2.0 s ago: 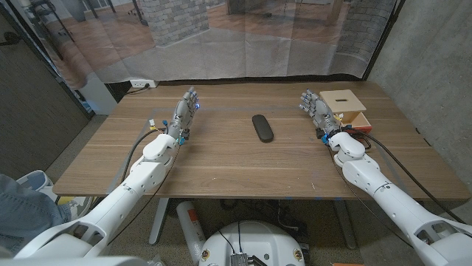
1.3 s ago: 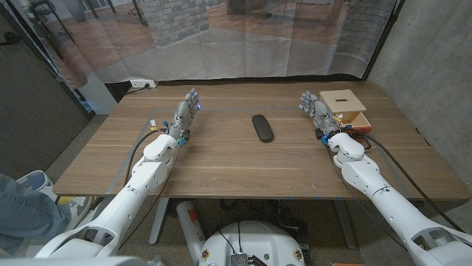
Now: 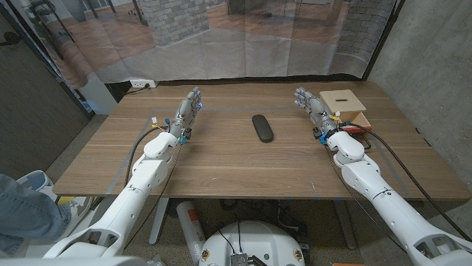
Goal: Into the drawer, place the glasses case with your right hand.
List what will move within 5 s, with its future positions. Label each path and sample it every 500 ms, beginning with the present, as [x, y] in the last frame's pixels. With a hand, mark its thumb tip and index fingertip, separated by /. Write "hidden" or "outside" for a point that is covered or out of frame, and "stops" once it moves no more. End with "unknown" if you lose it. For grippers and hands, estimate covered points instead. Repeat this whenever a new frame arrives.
right robot hand: [306, 93]/[300, 88] [302, 92]/[296, 87] [300, 92]/[293, 87] [295, 93]/[289, 88] [291, 94]/[286, 89] [282, 93]/[284, 88] [276, 95]/[282, 89] [272, 98]/[278, 90] [267, 101]/[275, 93] [262, 106]/[272, 96] [256, 110]/[268, 98]

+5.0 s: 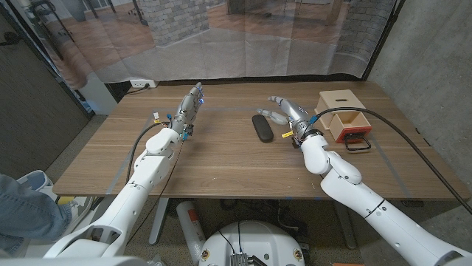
right robot hand: [257, 110]/[268, 98] [253, 115]/[265, 101] [251, 119]/[264, 103] [250, 122]/[263, 106] [248, 125]/[264, 108] [248, 127]/[264, 111] [248, 128]/[266, 111] [248, 129]/[267, 113] [249, 130]/[268, 114] stops

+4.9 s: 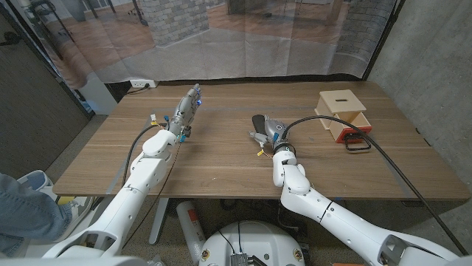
black glasses case: [262, 128] [262, 128] [263, 128] [264, 128] [264, 127] [263, 127] [263, 126] [263, 126] [265, 125] [266, 120] [267, 114]
right robot hand: [249, 133]/[266, 116] [252, 135]/[267, 118] [255, 134]/[268, 119] [257, 133]/[270, 119] [257, 133]/[270, 119] [257, 133]/[269, 120] [257, 134]/[268, 120] [258, 134]/[269, 120] [260, 132]/[271, 117] [261, 128]/[271, 112] [263, 122]/[273, 106]

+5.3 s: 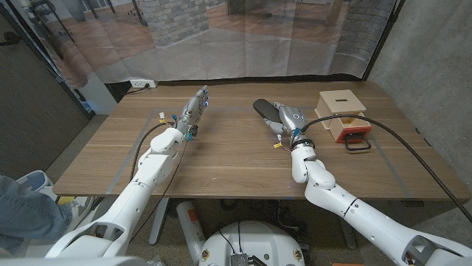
black glasses case: [268, 111] [271, 107] [274, 103] [280, 99] [287, 97] [295, 95] [302, 94] [308, 94] [314, 94] [323, 94] [333, 96]
right robot hand: [264, 119]/[274, 103] [268, 117]/[277, 99] [271, 112]/[280, 95] [276, 108]/[286, 90] [283, 106]/[293, 88] [290, 104]/[300, 86] [297, 103]/[307, 85] [303, 102]/[314, 85] [309, 102]/[320, 84] [318, 102]/[329, 84] [327, 104]/[339, 86]

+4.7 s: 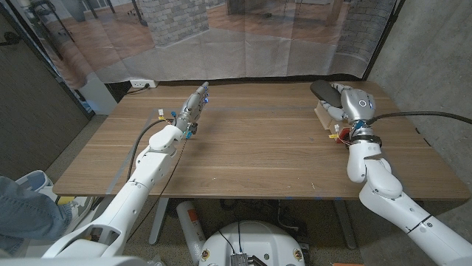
black glasses case: [327, 94] [336, 97] [343, 100] [349, 103] [355, 106] [361, 111] [364, 115] [365, 117] [367, 117] [364, 117] [361, 117]
right robot hand: [322, 102]/[333, 84] [330, 105]/[342, 87] [336, 108]/[349, 91] [343, 111]/[355, 93] [348, 114]/[363, 97] [353, 119]/[368, 101] [356, 123]/[370, 106] [358, 125]/[370, 107] [358, 124]/[371, 106] [356, 124]/[367, 106] [354, 124]/[364, 106]

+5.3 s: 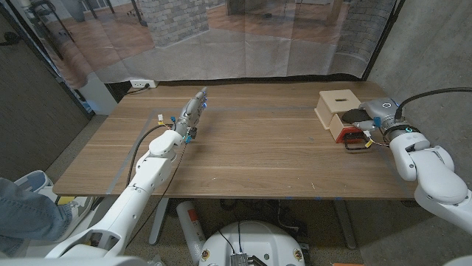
right robot hand: [353, 123]/[361, 106] [353, 124]/[361, 106] [353, 124]/[360, 106] [353, 125]/[358, 106] [351, 124]/[355, 106] [348, 123]/[353, 104] [343, 120]/[349, 99] [336, 113]/[343, 93] [328, 107]/[338, 87] [320, 100]/[330, 83] [312, 95]/[322, 81]

